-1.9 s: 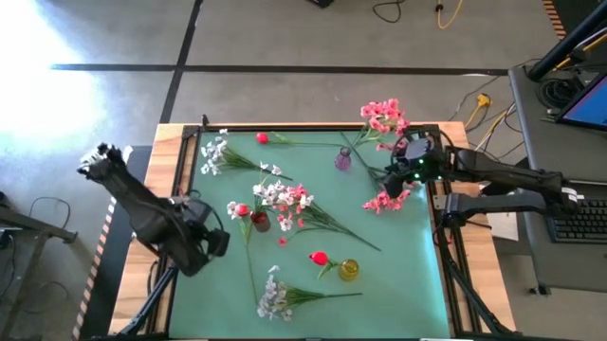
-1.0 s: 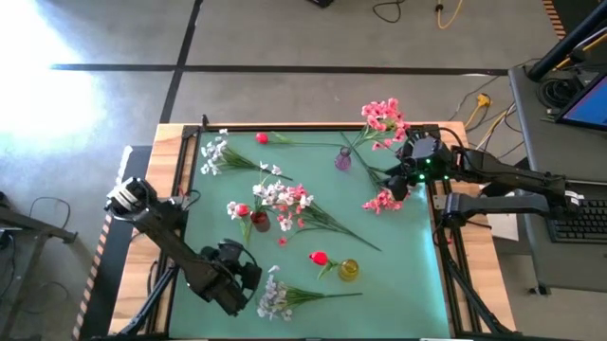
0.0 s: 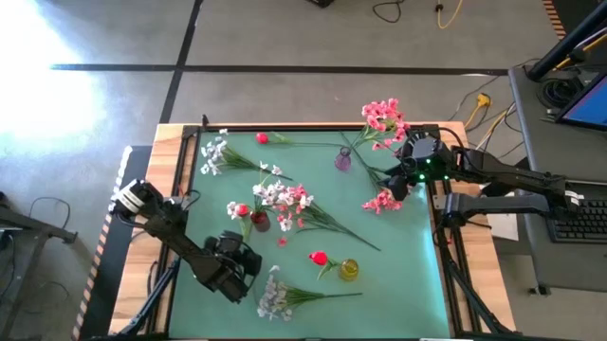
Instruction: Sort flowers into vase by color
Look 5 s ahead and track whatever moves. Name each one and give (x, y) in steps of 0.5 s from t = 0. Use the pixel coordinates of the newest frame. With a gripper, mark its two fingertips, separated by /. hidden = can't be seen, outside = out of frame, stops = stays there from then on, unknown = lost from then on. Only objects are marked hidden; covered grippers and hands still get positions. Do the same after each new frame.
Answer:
red tulip with long stem: (247, 239) (242, 238) (233, 242) (224, 254) (227, 266) (248, 276) (266, 288) (301, 297) (289, 273) (294, 263) (299, 253)
robot's left gripper: (239, 244)/(248, 248) (235, 246)/(238, 247) (226, 253)/(226, 253) (212, 262)/(212, 262) (209, 281)/(209, 281) (227, 283)/(227, 283) (247, 286)/(247, 286) (285, 287)/(285, 287) (285, 265)/(285, 265) (287, 259)/(287, 259) (294, 253)/(294, 253)
robot's right gripper: (378, 181)/(384, 173) (378, 181)/(384, 173) (378, 181)/(384, 173) (378, 186)/(383, 178) (379, 197)/(383, 189) (387, 200)/(389, 193) (394, 194)/(393, 185) (387, 187)/(384, 177) (375, 208)/(369, 194) (368, 227)/(361, 209) (364, 241)/(355, 221)

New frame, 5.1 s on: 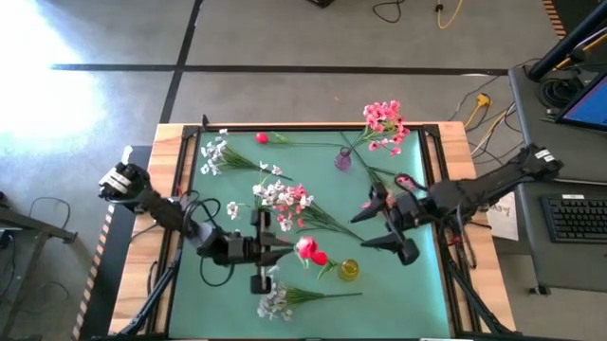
red tulip with long stem: (300, 251) (303, 241) (304, 241) (307, 237) (333, 219) (370, 208) (370, 228) (363, 234) (360, 239) (360, 240) (365, 238)
robot's left gripper: (297, 247)/(297, 247) (300, 238)/(300, 238) (300, 237)/(300, 237) (299, 236)/(299, 241) (288, 250)/(290, 269) (271, 272)/(269, 291) (265, 271)/(263, 289) (265, 270)/(263, 289) (265, 270)/(263, 289) (265, 270)/(263, 288) (261, 274)/(259, 291)
robot's right gripper: (359, 243)/(350, 222) (317, 244)/(313, 220) (294, 246)/(292, 225) (293, 236)/(293, 235) (323, 220)/(323, 219) (360, 213)/(360, 212) (360, 234)/(360, 233) (353, 238)/(354, 237) (352, 245)/(352, 238) (358, 254)/(358, 240) (368, 260)/(369, 245)

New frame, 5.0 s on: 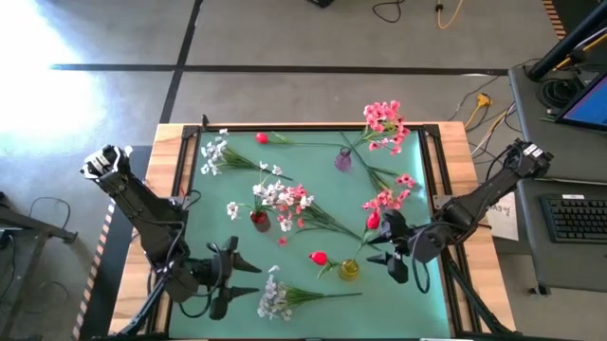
robot's right gripper: (368, 260)/(369, 245) (379, 260)/(381, 246) (377, 243)/(382, 229) (364, 233)/(369, 220) (358, 222)/(363, 209) (354, 224)/(358, 212) (347, 230)/(352, 218) stops

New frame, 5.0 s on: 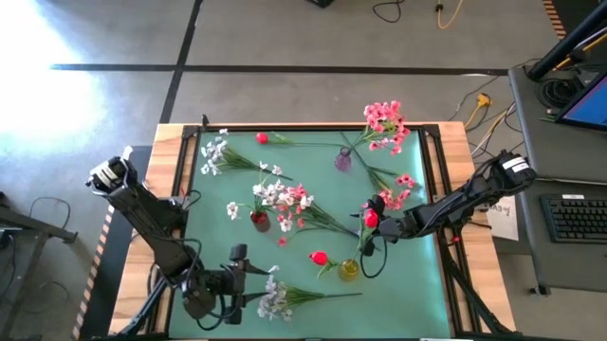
robot's left gripper: (270, 276)/(269, 293) (271, 277)/(270, 293) (273, 273)/(272, 289) (274, 272)/(273, 288) (274, 272)/(274, 289) (276, 268)/(276, 284) stops
robot's right gripper: (346, 228)/(349, 216) (346, 229)/(349, 216) (346, 229)/(349, 216) (339, 229)/(342, 215) (333, 228)/(338, 215) (331, 230)/(336, 215) (332, 234)/(336, 217) (331, 236)/(335, 219) (338, 232)/(339, 223) (342, 225)/(342, 225) (350, 214)/(350, 213)

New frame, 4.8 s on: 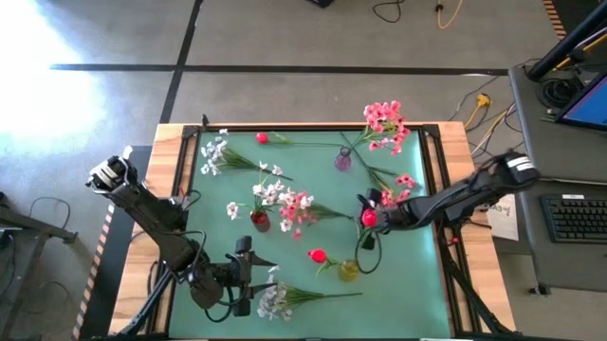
pink flower bunch: (315, 210) (318, 197) (322, 184) (321, 174) (321, 160) (319, 154) (313, 181) (322, 202) (330, 222) (316, 252) (289, 285)
robot's left gripper: (277, 267)/(277, 283) (277, 267)/(277, 283) (282, 270)/(281, 287) (284, 271)/(283, 289) (284, 270)/(283, 289) (285, 259)/(285, 279) (288, 251)/(288, 275) (293, 249)/(292, 274) (291, 255)/(289, 279) (270, 287)/(266, 311) (303, 278)/(300, 304)
robot's right gripper: (348, 218)/(348, 217) (354, 207)/(354, 207) (362, 199)/(362, 199) (364, 190)/(364, 190) (364, 179)/(365, 179) (365, 173)/(365, 173) (360, 205)/(360, 204) (345, 218)/(345, 218) (351, 222)/(351, 221) (365, 275)/(364, 274) (334, 285)/(334, 284)

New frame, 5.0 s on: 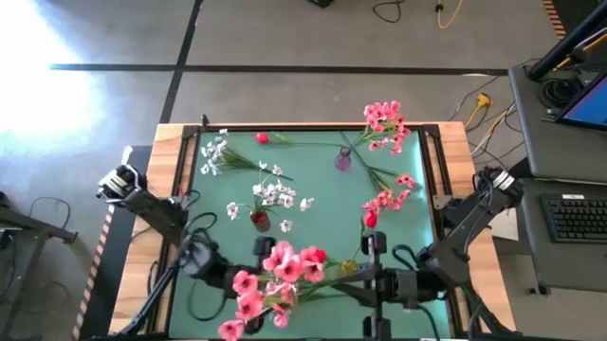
pink flower bunch: (289, 285) (279, 282) (271, 285) (287, 300) (318, 306) (325, 296) (327, 289) (328, 271) (336, 231) (364, 134) (358, 109)
robot's left gripper: (303, 278)/(300, 304) (332, 271)/(330, 296) (352, 267)/(351, 287) (347, 271)/(347, 272) (338, 263)/(338, 263) (337, 258)/(337, 258) (336, 252)/(336, 252) (335, 252)/(335, 253) (321, 243)/(325, 262) (298, 222)/(305, 242) (291, 230)/(298, 251)
robot's right gripper: (334, 285)/(334, 284) (323, 283)/(323, 282) (319, 279)/(319, 279) (320, 278)/(320, 278) (325, 275)/(328, 264) (323, 282)/(329, 261) (316, 269)/(321, 249) (320, 254)/(321, 254) (325, 211)/(325, 211) (346, 141)/(346, 141) (346, 121)/(346, 121)

